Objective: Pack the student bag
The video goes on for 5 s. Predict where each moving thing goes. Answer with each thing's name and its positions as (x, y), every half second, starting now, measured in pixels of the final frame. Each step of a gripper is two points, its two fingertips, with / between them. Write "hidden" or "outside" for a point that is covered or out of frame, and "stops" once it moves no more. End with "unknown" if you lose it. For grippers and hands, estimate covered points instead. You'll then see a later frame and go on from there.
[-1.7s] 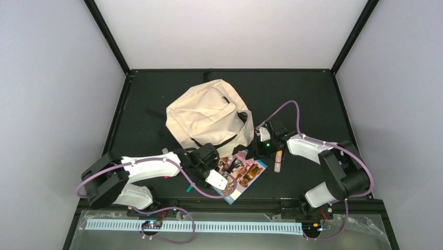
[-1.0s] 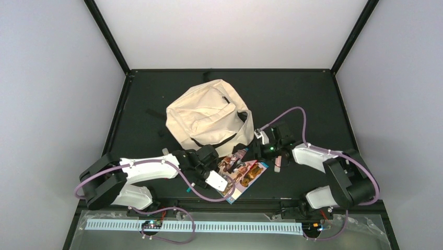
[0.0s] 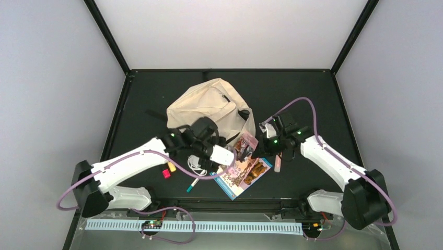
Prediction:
pink illustrated paperback: (239, 158) (246, 143) (252, 129) (232, 129) (228, 110) (220, 115) (215, 120) (216, 123) hidden hidden hidden
robot's left gripper: (231, 149)/(225, 169) (227, 129)/(229, 146) (224, 121)/(224, 121) (218, 99)/(218, 99) (218, 101)/(218, 101) (219, 95)/(219, 95) (215, 93)/(215, 93) (213, 100)/(214, 102) (221, 130)/(220, 149) (222, 185)/(216, 195) (231, 178)/(224, 189)
robot's right gripper: (252, 147)/(252, 147) (276, 123)/(276, 123) (270, 122)/(270, 122) (245, 124)/(245, 124) (246, 105)/(246, 105) (219, 105)/(222, 113) (206, 114)/(224, 122) (236, 120)/(258, 122) (255, 144)/(272, 148) (258, 145)/(270, 149) (254, 146)/(264, 150)

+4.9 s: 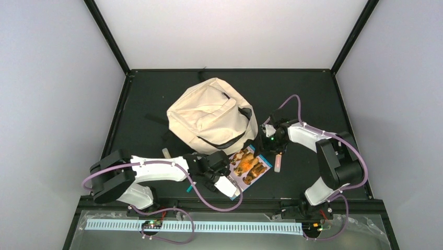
blue-edged dog book: (241, 173) (240, 172) (239, 171) (239, 171) (238, 171) (238, 171) (237, 170) (238, 165) (238, 161) (241, 156) (257, 140)
robot's left gripper: (231, 178)/(224, 189) (230, 179)/(224, 189) (229, 178)/(222, 189) (229, 178)/(222, 189) (229, 178)/(221, 189) (230, 160)/(223, 177) (238, 139)/(234, 156) (239, 148)/(235, 156) (235, 153)/(235, 153) (234, 150)/(234, 151) (237, 133)/(234, 152)
robot's right gripper: (254, 146)/(264, 150) (254, 145)/(261, 148) (253, 140)/(258, 143) (253, 145)/(257, 147) (252, 145)/(252, 145) (253, 148)/(253, 148) (252, 148)/(252, 148) (251, 144)/(251, 144) (248, 137)/(262, 133) (241, 138)/(250, 133) (247, 136)/(247, 136)

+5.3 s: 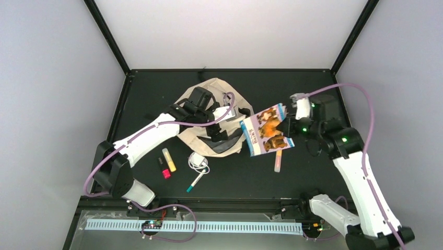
cream canvas backpack: (213, 117) (212, 117) (212, 117) (213, 117) (215, 118) (216, 122) (215, 122) (215, 123) (216, 125) stops
blue-edged dog book: (267, 130) (276, 125) (269, 128) (248, 138) (238, 130) (227, 126) (219, 130) (220, 133) (217, 137) (215, 139) hidden
robot's left gripper: (229, 116)/(233, 137) (233, 120)/(237, 141) (234, 129)/(234, 129) (228, 114)/(228, 114) (226, 113)/(226, 113) (229, 116)/(229, 116) (223, 110)/(223, 110) (218, 123)/(218, 123) (215, 133)/(215, 133) (209, 137)/(209, 157) (211, 118)/(214, 139)
robot's right gripper: (279, 115)/(279, 115) (290, 111)/(290, 111) (282, 115)/(282, 115) (259, 127)/(259, 127) (260, 115)/(260, 115) (235, 112)/(236, 113) (224, 113)/(233, 122) (241, 124)/(257, 131) (254, 143)/(270, 150) (250, 142)/(269, 146) (247, 135)/(265, 138)

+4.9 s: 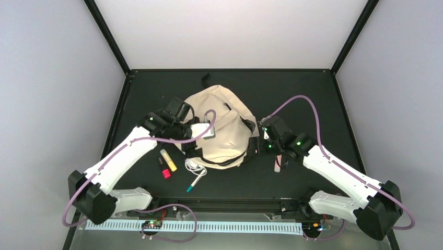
cream canvas backpack: (215, 128) (213, 128) (214, 129) (215, 129) (219, 124) (228, 120) (227, 122) (225, 125) (225, 126) (219, 120) (218, 120)
robot's left gripper: (207, 131)/(209, 154) (223, 103)/(229, 120) (229, 89)/(236, 106) (235, 86)/(242, 102) (235, 70)/(239, 86) (232, 70)/(231, 92) (241, 66)/(235, 90) (238, 91)/(235, 98) (229, 96)/(229, 96) (220, 91)/(220, 91) (220, 93)/(220, 93)
robot's right gripper: (247, 137)/(266, 140) (250, 129)/(261, 132) (246, 114)/(257, 116) (252, 123)/(252, 123) (256, 106)/(256, 106) (254, 91)/(254, 91) (251, 89)/(251, 89) (249, 89)/(249, 89) (256, 89)/(265, 82) (267, 87)/(276, 85) (227, 98)/(233, 97)

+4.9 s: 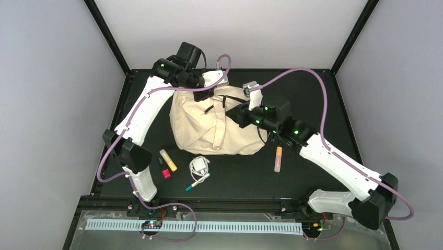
cream canvas backpack: (218, 120) (218, 121) (217, 121) (217, 121) (218, 122) (219, 121) (228, 111) (237, 101) (233, 99) (231, 99) (228, 99)
robot's left gripper: (220, 92)/(220, 92) (220, 93)/(220, 93) (219, 95)/(219, 95) (219, 96)/(219, 96) (220, 94)/(220, 94) (219, 94)/(219, 94) (216, 80)/(216, 80) (220, 93)/(221, 104) (225, 64)/(225, 93) (239, 65)/(239, 81) (235, 74)/(235, 74)
robot's right gripper: (228, 100)/(234, 99) (224, 90)/(229, 90) (229, 86)/(229, 87) (236, 89)/(236, 89) (263, 106)/(263, 106) (265, 119)/(265, 119) (268, 65)/(268, 65) (258, 66)/(258, 66) (245, 69)/(245, 69) (240, 76)/(240, 76) (260, 86)/(260, 86)

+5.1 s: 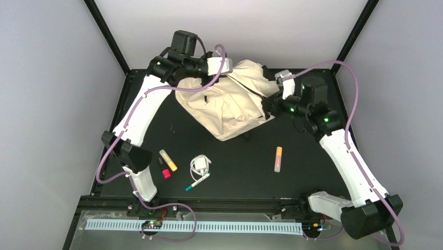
cream canvas backpack: (227, 99) (225, 99) (227, 99) (224, 105) (224, 109) (224, 111) (224, 112) stops
robot's left gripper: (232, 72)/(232, 73) (220, 74)/(220, 75) (215, 63)/(215, 92) (239, 65)/(238, 90) (240, 84)/(240, 85) (236, 94)/(236, 94) (238, 81)/(233, 102) (240, 73)/(238, 99) (240, 83)/(240, 101) (244, 98)/(241, 123) (244, 102)/(244, 102)
robot's right gripper: (265, 90)/(265, 90) (269, 107)/(269, 107) (264, 73)/(264, 73) (247, 73)/(247, 73) (256, 96)/(256, 96) (257, 95)/(257, 95) (257, 96)/(257, 96) (256, 101)/(256, 101) (256, 102)/(256, 102) (256, 103)/(256, 103) (259, 104)/(259, 104)

